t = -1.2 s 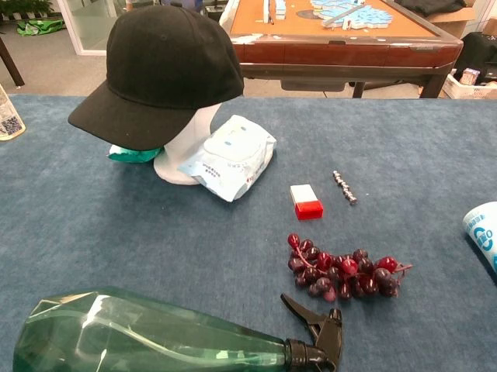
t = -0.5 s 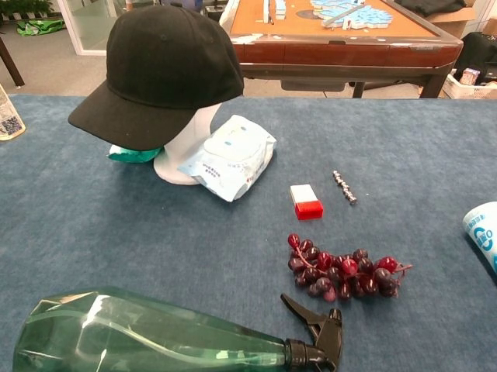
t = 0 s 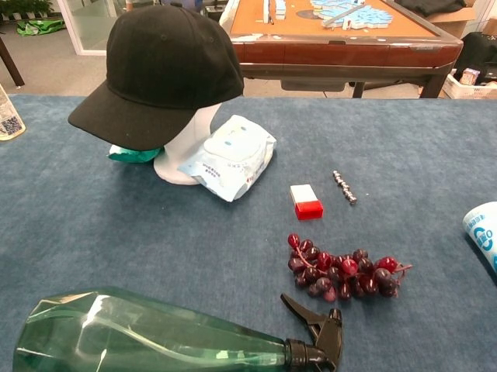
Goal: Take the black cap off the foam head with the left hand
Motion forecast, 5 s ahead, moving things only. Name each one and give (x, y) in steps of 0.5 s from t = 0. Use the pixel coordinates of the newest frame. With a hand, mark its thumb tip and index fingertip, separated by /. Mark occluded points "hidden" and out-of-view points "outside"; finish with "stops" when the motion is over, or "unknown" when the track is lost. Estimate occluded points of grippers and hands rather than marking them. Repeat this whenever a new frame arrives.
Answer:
black baseball cap: (162, 76) (162, 76) (162, 76) (162, 74) (164, 67) (167, 54) (169, 44) (169, 29) (170, 17) (171, 8) (168, 2)
left robot hand: outside (65, 158)/(72, 120) (97, 156)/(104, 121) (107, 142)/(110, 107) (114, 129)/(115, 97) (113, 106)/(117, 94) (115, 86)/(117, 76) (128, 53)/(129, 41) (143, 29)/(144, 17) (152, 9)/(152, 4) outside

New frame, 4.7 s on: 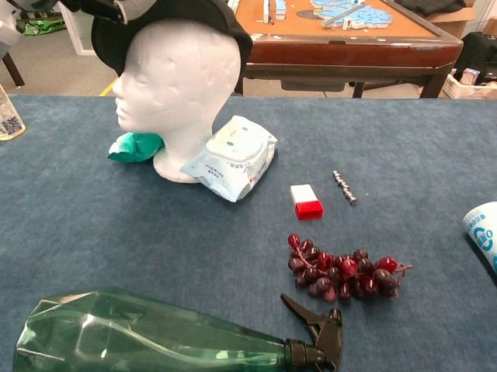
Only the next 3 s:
black baseball cap: (171, 4) (166, 1) (154, 2) (118, 21) (79, 68) (49, 105) (39, 119)
left robot hand: (155, 0)/(154, 0) outside outside outside outside (6, 102)/(14, 89) (4, 120)/(18, 103)

